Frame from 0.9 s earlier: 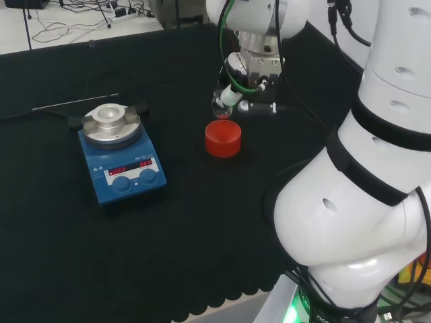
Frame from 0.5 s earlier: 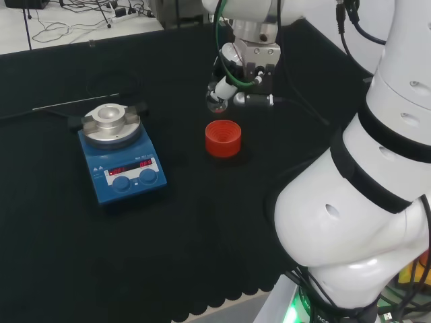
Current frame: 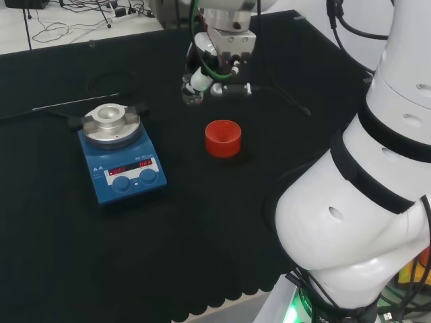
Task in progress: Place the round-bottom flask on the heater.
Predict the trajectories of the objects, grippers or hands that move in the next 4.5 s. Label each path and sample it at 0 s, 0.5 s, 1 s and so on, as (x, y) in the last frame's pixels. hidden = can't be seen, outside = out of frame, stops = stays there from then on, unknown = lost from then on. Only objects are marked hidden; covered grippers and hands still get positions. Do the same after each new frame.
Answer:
clear glass round-bottom flask: (192, 92) (163, 84) (143, 88) (122, 92) (105, 97) (104, 102) (105, 105) (109, 106) stops
robot's hand: (195, 86) (165, 79) (138, 81) (116, 87) (105, 91) (103, 96) (104, 99) (110, 99) (111, 95) (109, 89)

